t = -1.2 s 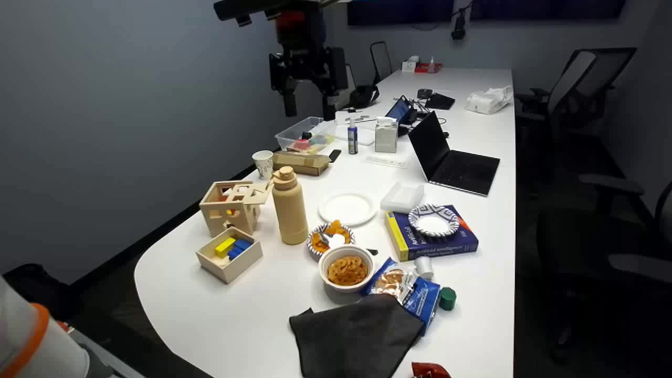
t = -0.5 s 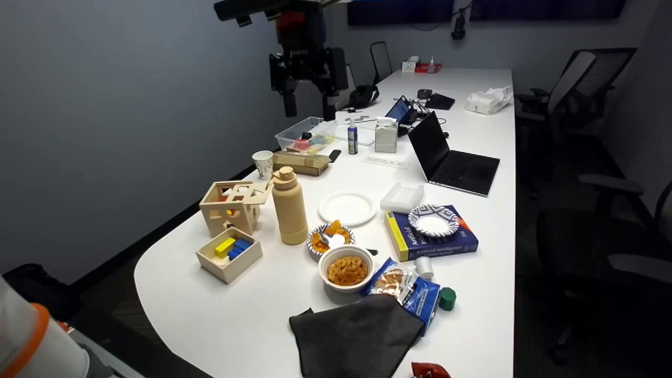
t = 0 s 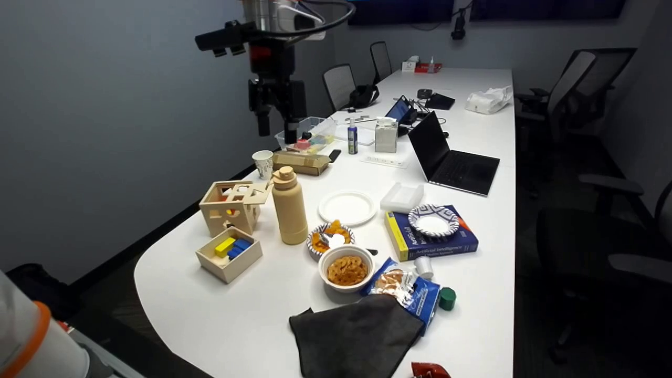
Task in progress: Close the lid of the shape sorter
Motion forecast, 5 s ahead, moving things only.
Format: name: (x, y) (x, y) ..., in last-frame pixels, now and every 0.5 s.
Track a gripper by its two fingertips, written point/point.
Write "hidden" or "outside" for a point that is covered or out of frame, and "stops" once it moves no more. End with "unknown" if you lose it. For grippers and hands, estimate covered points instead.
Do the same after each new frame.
gripper: (292, 144)/(267, 137) (243, 156)/(226, 150) (228, 174)/(212, 168) (235, 184)/(219, 177) (245, 186)/(229, 178) (246, 185)/(230, 177) (238, 186)/(226, 177) (241, 188)/(238, 176) (250, 194)/(252, 181) (258, 195)/(263, 183) (265, 196)/(272, 184)

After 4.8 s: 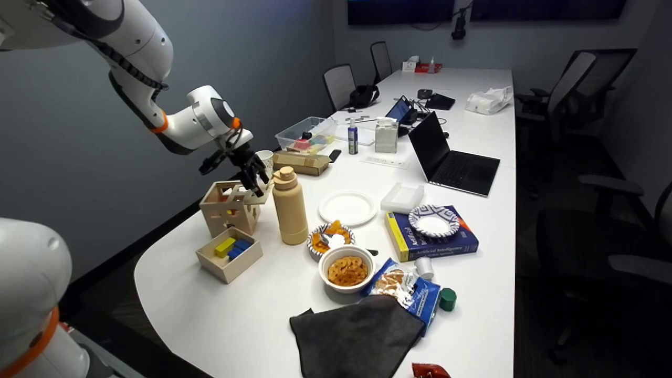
wooden shape sorter lid: (248, 193) (248, 193) (247, 194) (241, 194) (235, 195) (232, 195) (228, 195) (222, 195) (217, 194) stops
gripper: (263, 195)/(268, 183) (268, 198)/(275, 187) (268, 198)/(275, 187) (263, 199)/(271, 190) (260, 201)/(267, 192) (256, 201)/(262, 192) (252, 201)/(257, 192) (246, 202)/(251, 193) (241, 203)/(245, 195) (241, 204)/(245, 195) (238, 195)/(241, 186)

